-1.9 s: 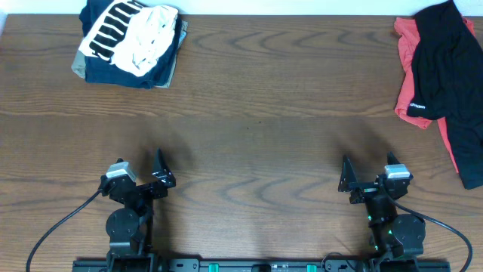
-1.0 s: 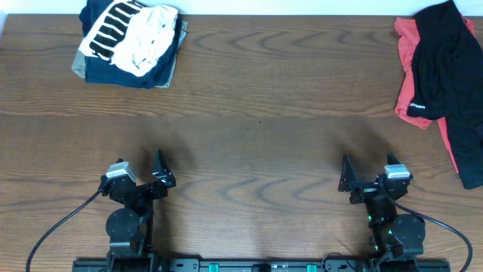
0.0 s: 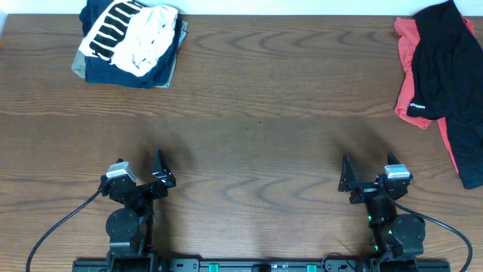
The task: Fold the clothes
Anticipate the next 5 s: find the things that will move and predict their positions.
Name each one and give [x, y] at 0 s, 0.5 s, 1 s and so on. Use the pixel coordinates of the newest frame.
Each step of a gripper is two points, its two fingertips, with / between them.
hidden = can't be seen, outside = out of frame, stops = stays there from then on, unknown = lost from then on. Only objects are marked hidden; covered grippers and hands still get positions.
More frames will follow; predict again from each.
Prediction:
black t-shirt: [453, 79] [453, 79] [453, 79] [453, 79] [453, 79] [453, 79] [453, 79] [453, 79] [459, 80] [415, 107] [328, 126]
left gripper: [120, 159]/[158, 148] [118, 159]/[157, 148] [97, 139]/[152, 128] [120, 112]/[159, 115] [177, 91]/[188, 110] [182, 88]/[197, 106] [183, 87]/[198, 105] [183, 87]/[198, 106] [179, 81]/[195, 99] [137, 76]/[148, 97] [125, 80]/[135, 100]
right gripper: [345, 155]/[390, 153] [348, 154]/[393, 152] [360, 137]/[412, 134] [357, 102]/[392, 114] [332, 64]/[339, 96] [390, 68]/[388, 94] [416, 88]/[409, 109] [418, 102]/[413, 113] [434, 83]/[430, 91] [320, 71]/[323, 80] [276, 81]/[281, 97]

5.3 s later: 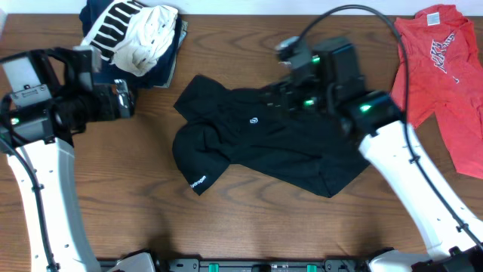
black t-shirt: [272, 136] [272, 136] [272, 136] [272, 136] [273, 135] [279, 132] [281, 130] [277, 122] [272, 113] [265, 107] [253, 115]
left gripper: [125, 83]/[134, 103] [172, 114]/[180, 129] [188, 140]/[195, 154] [204, 166]/[210, 178] [196, 164]/[202, 170] [188, 118]/[192, 124] [184, 101]/[185, 106] [170, 98]/[172, 103] [156, 95]/[158, 100] [146, 93]/[149, 99] [154, 97]/[156, 103]
right gripper: [266, 89]/[270, 110] [303, 87]/[308, 113] [308, 87]/[311, 112] [312, 86]/[315, 111] [314, 89]/[317, 114] [318, 107]/[320, 131] [315, 126]/[318, 144] [333, 111]/[334, 125] [350, 96]/[350, 107] [364, 87]/[363, 94] [362, 98]/[361, 104]

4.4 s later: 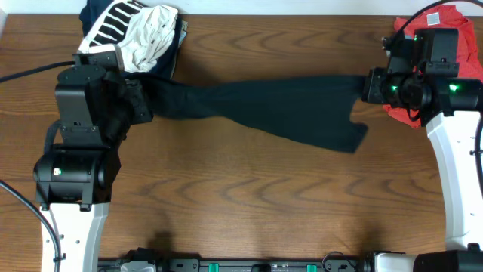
black t-shirt: [268, 106] [255, 113] [245, 121] [243, 125] [243, 125] [243, 125] [243, 125] [249, 112] [259, 104] [261, 130] [266, 139]
left gripper: [145, 92]/[147, 98] [152, 96]/[154, 102] [160, 101]/[161, 106] [165, 105]/[167, 110] [165, 105]/[167, 110] [165, 105]/[167, 110] [165, 105]/[167, 110] [151, 91]/[153, 97] [117, 71]/[120, 78] [85, 75]/[88, 82] [93, 72]/[95, 79]
right gripper: [365, 85]/[363, 91] [362, 96]/[361, 102] [355, 107]/[355, 115] [331, 119]/[330, 134] [323, 125]/[319, 145] [321, 132]/[319, 150] [319, 139]/[318, 152] [345, 115]/[344, 122] [402, 74]/[401, 81] [444, 78]/[442, 85] [453, 76]/[450, 83]

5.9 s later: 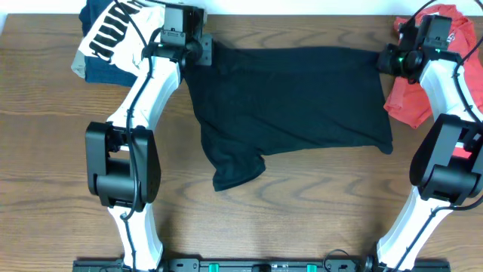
left gripper: [211, 48]/[211, 54] [204, 73]/[204, 78] [203, 91]/[203, 97] [204, 87]/[202, 107] [216, 122]/[211, 144] [227, 166]/[222, 184] [226, 179]/[224, 186] [208, 158]/[208, 164] [193, 141]/[194, 146] stops
right gripper: [380, 57]/[378, 63] [378, 70]/[377, 76] [378, 74]/[377, 79] [375, 67]/[371, 85] [381, 80]/[375, 101] [380, 90]/[373, 111] [372, 93]/[365, 111] [374, 99]/[368, 119] [374, 114]/[369, 134] [363, 142]/[357, 160] [365, 149]/[362, 156]

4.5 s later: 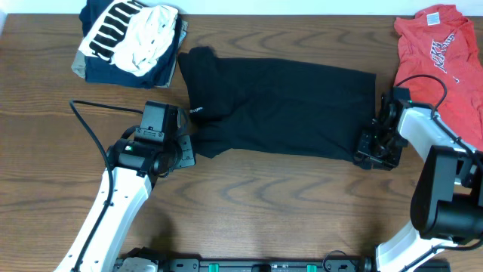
black t-shirt: [278, 107] [277, 108] [276, 110] [279, 101] [281, 97] [281, 97] [281, 97] [281, 97] [283, 98] [292, 98] [287, 99]
left gripper: [192, 141]/[193, 146] [192, 138]/[193, 144] [191, 127]/[192, 132] [201, 98]/[202, 104] [203, 82]/[205, 88] [209, 84]/[211, 99] [213, 85]/[215, 109] [209, 90]/[210, 115] [201, 95]/[203, 119] [186, 92]/[189, 116] [186, 90]/[190, 115]
right gripper: [363, 142]/[357, 160] [365, 149]/[362, 156] [377, 138]/[374, 144] [379, 116]/[377, 122] [382, 100]/[380, 105] [377, 95]/[372, 108] [373, 92]/[366, 111] [372, 98]/[365, 115] [375, 102]/[373, 110] [390, 91]/[388, 98] [351, 84]/[349, 96]

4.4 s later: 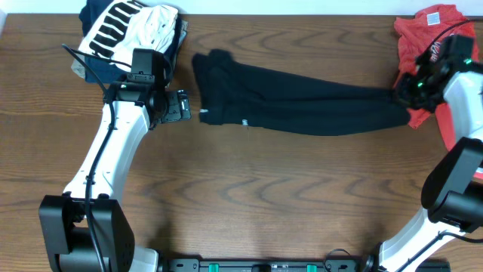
black t-shirt: [293, 98] [288, 99] [284, 100] [279, 100] stops
left gripper: [186, 92]/[189, 116] [186, 91]/[190, 115] [186, 89]/[190, 113] [186, 88]/[190, 112] [186, 86]/[190, 110] [186, 85]/[190, 109] [186, 85]/[190, 109] [186, 85]/[190, 109] [198, 73]/[200, 98] [215, 56]/[214, 80] [220, 67]/[218, 81]
right gripper: [398, 92]/[395, 98] [358, 86]/[357, 96] [319, 79]/[318, 94] [280, 73]/[280, 92] [305, 70]/[304, 91] [310, 82]/[310, 101] [315, 90]/[316, 108] [285, 94]/[288, 113] [302, 80]/[303, 101] [317, 72]/[315, 94] [320, 72]/[317, 95]

